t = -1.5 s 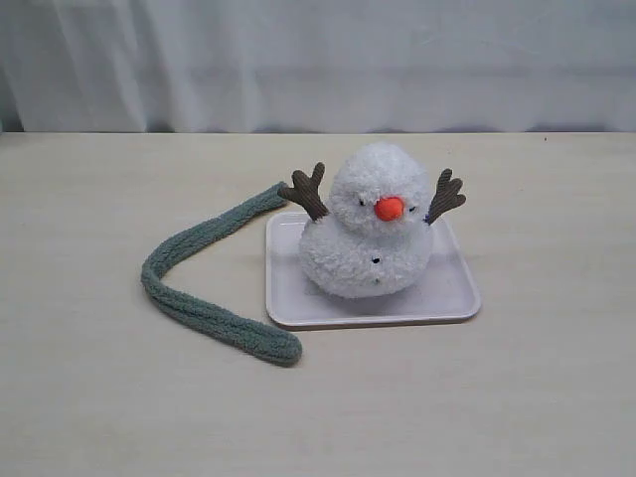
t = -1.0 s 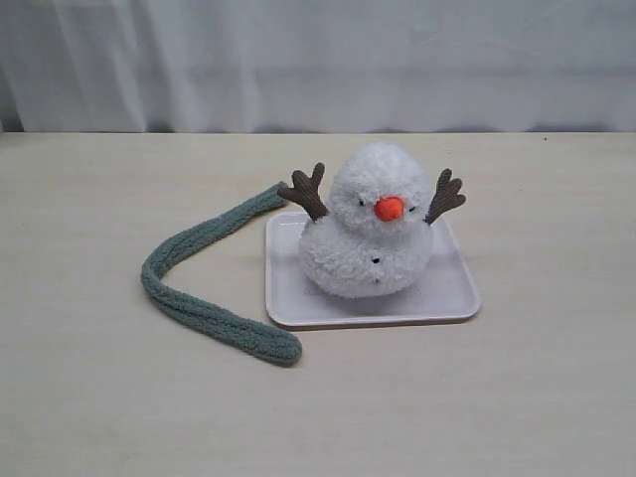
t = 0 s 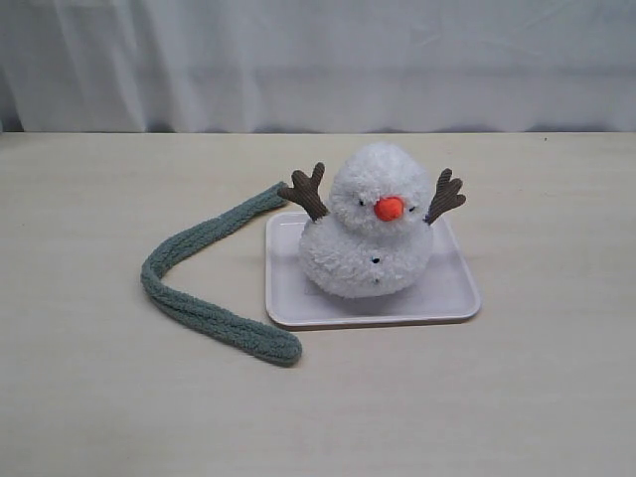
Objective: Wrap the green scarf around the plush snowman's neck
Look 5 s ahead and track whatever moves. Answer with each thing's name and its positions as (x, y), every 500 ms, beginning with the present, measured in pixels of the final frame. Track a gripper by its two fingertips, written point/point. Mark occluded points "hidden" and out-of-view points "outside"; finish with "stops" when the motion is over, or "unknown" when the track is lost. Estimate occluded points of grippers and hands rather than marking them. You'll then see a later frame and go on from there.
green scarf: (215, 278) (215, 278) (215, 278) (215, 278) (215, 278) (215, 278) (215, 278) (215, 278) (215, 278) (215, 275) (207, 232)
robot's left gripper: outside (67, 236)/(101, 236) (111, 294)/(154, 294) (179, 272)/(205, 313) (120, 182)/(160, 188) outside/(35, 163) (88, 200)/(122, 197) (124, 259)/(169, 260) (142, 272)/(186, 273) (165, 271)/(167, 271) (157, 174)/(159, 174)

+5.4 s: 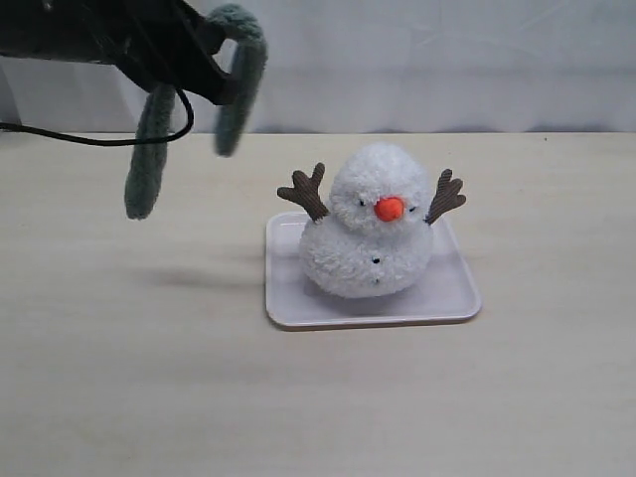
green scarf: (191, 104) (350, 166) (387, 202) (404, 226) (392, 207) (384, 194) (379, 194) (374, 194) (374, 198) stops
robot's left gripper: (222, 40)/(223, 41) (367, 60)/(368, 61) (445, 94)/(446, 96) (438, 160)/(438, 162) (395, 131)/(395, 133) (421, 109)/(421, 110) (376, 136)/(376, 138) (380, 91)/(388, 140) (358, 64)/(380, 111) (353, 112)/(371, 157) (363, 86)/(385, 131)

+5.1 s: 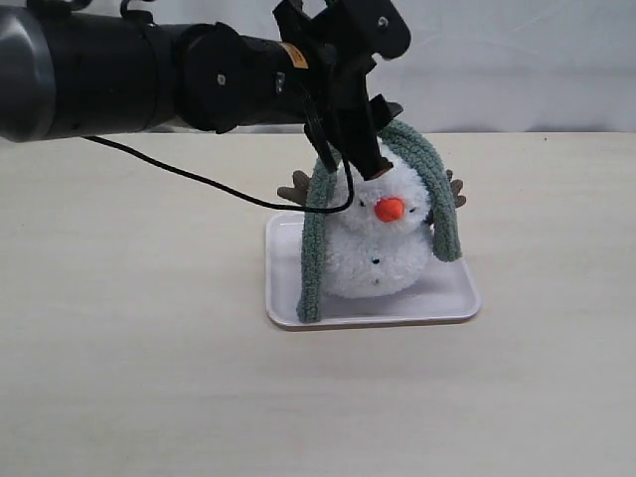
robot's left gripper: (371, 69)/(397, 115) (438, 125)/(440, 129) (378, 121)/(378, 121) (290, 67)/(290, 67) (282, 95)/(282, 95) (225, 105)/(225, 105) (231, 110)/(231, 110) stops
robot's right gripper: outside outside outside outside outside outside (537, 47)/(571, 49) (410, 156)/(437, 142) (415, 154)/(448, 140) (419, 161)/(421, 160) (432, 190)/(436, 188)

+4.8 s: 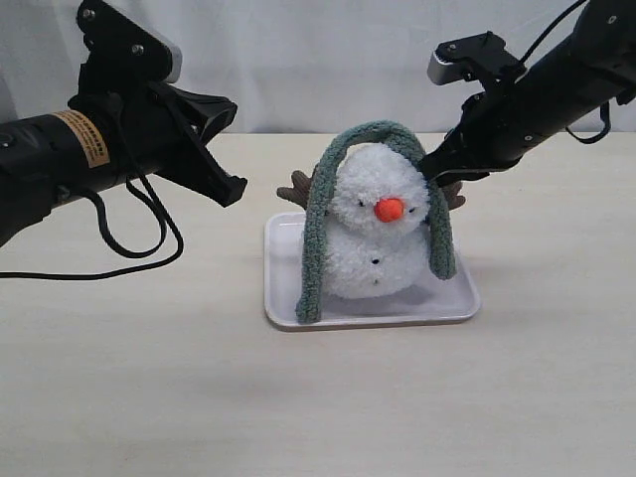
green scarf: (374, 205) (374, 205) (374, 205) (375, 201) (379, 194) (381, 207) (372, 225) (367, 231) (364, 228) (365, 221) (366, 220)
robot's left gripper: (232, 111)/(232, 111) (232, 111)/(232, 111) (232, 110)/(232, 110) (232, 110)/(232, 110) (232, 110)/(232, 110) (232, 110)/(232, 110) (232, 109)/(232, 109) (233, 108)/(233, 108) (233, 108)/(233, 108) (232, 107)/(234, 109) (209, 88)/(258, 127)
robot's right gripper: (432, 181)/(435, 180) (439, 172)/(468, 159) (433, 223)/(462, 209) (434, 211)/(437, 209) (456, 164)/(460, 163) (454, 225)/(457, 224) (431, 255)/(434, 255) (411, 268)/(415, 268) (390, 267)/(417, 265) (399, 265)/(434, 258) (402, 263)/(436, 256)

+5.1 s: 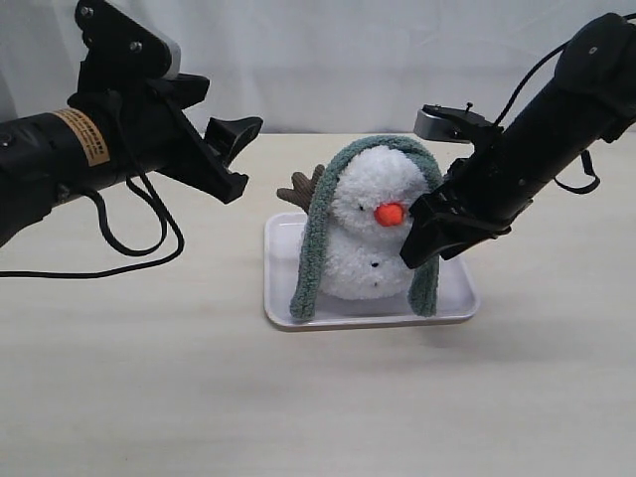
robot's left gripper: (208, 88)/(258, 127) (185, 72)/(237, 101) (242, 149)/(282, 178) (299, 156)/(333, 195) (300, 164)/(333, 203) (305, 165)/(338, 205) (294, 165)/(327, 204) (278, 192)/(309, 231) (272, 180)/(307, 220) (313, 187)/(347, 230) (314, 211)/(335, 240)
robot's right gripper: (402, 263)/(436, 257) (404, 252)/(439, 245) (403, 236)/(438, 229) (390, 166)/(426, 159) (392, 147)/(399, 145) (395, 153)/(397, 152) (391, 165)/(394, 164) (393, 133)/(405, 130) (387, 149)/(407, 143) (387, 158)/(407, 152) (387, 159)/(406, 153)

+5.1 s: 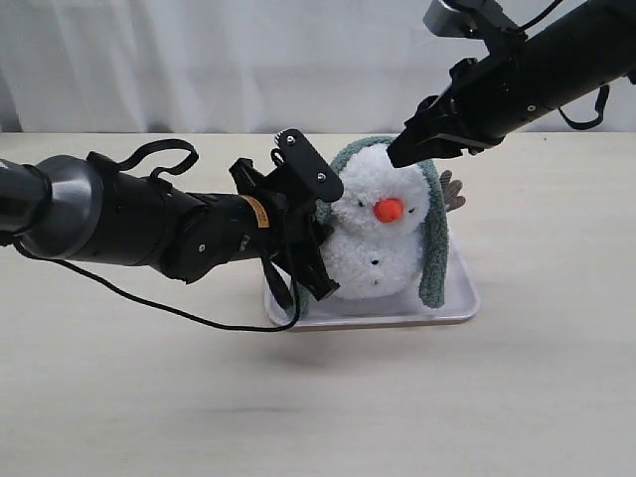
green scarf: (369, 219) (372, 199) (370, 215) (368, 231) (368, 236) (366, 236) (371, 237) (380, 244) (373, 248) (372, 245) (374, 251)
white plush snowman: (371, 223) (371, 224) (372, 226) (374, 228) (373, 226) (373, 225) (373, 226) (376, 230) (380, 231) stops
robot's left gripper: (318, 217)/(331, 236) (341, 163)/(342, 164) (308, 197)/(309, 197) (329, 234)/(330, 234) (325, 256)/(326, 256) (323, 240)/(337, 254) (322, 239)/(337, 254) (327, 237)/(342, 250) (338, 230)/(354, 242) (342, 237)/(359, 248) (346, 225)/(363, 237)
robot's right gripper: (387, 159)/(406, 153) (387, 159)/(406, 154) (386, 162)/(406, 156) (386, 165)/(405, 159) (389, 169)/(409, 163) (441, 235)/(475, 221) (426, 263)/(441, 257) (453, 302)/(456, 301) (415, 297)/(418, 296) (412, 302)/(429, 298) (424, 318)/(427, 317)

